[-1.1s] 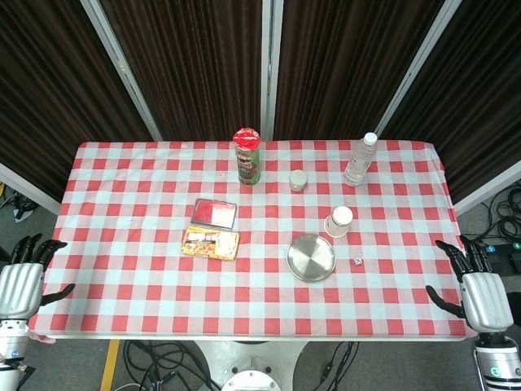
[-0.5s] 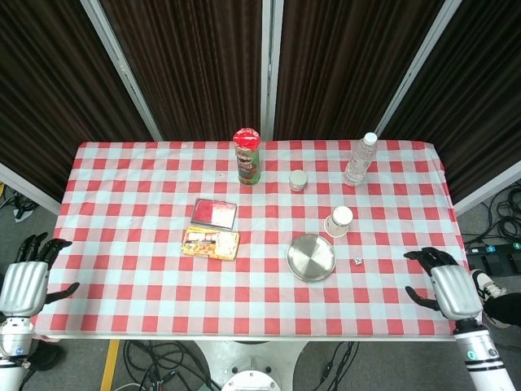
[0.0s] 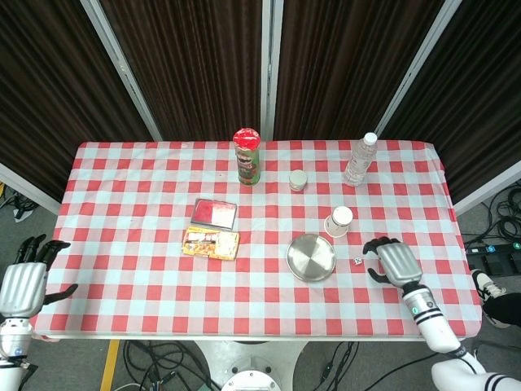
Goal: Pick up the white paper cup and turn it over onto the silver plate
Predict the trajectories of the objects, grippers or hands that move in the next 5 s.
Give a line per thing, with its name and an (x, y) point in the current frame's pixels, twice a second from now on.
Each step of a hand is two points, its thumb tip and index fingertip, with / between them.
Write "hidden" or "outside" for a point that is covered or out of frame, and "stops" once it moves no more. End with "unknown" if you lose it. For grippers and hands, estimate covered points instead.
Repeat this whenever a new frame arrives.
white paper cup: (339, 222) (339, 222) (339, 222) (339, 222) (339, 222) (339, 222) (336, 221) (315, 248) (309, 252) (307, 260) (310, 251)
small white die: (357, 261) (357, 261) (348, 261) (311, 260) (309, 260) (309, 260) (309, 260) hidden hidden hidden hidden
right robot hand: (369, 270)/(364, 252) (357, 267)/(353, 255) (348, 266)/(345, 257) (314, 264)/(307, 252) (340, 239)/(333, 196) (350, 240)/(350, 194) (338, 229)/(335, 205) (322, 257)/(312, 234) (313, 261)/(304, 238) (312, 268)/(300, 246) (315, 260)/(305, 238)

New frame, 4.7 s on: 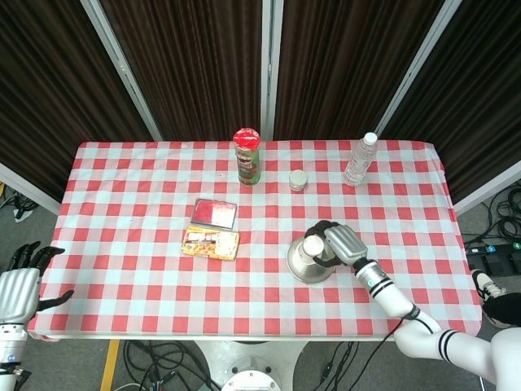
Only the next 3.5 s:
white paper cup: (310, 249) (309, 252) (309, 254) (309, 258) (307, 263) (304, 264) (319, 245) (338, 231)
right robot hand: (314, 259)/(305, 236) (315, 261)/(305, 239) (314, 263)/(304, 241) (314, 267)/(303, 245) (312, 272)/(301, 250) (310, 273)/(298, 251) (323, 255)/(315, 233) (341, 240)/(335, 218)

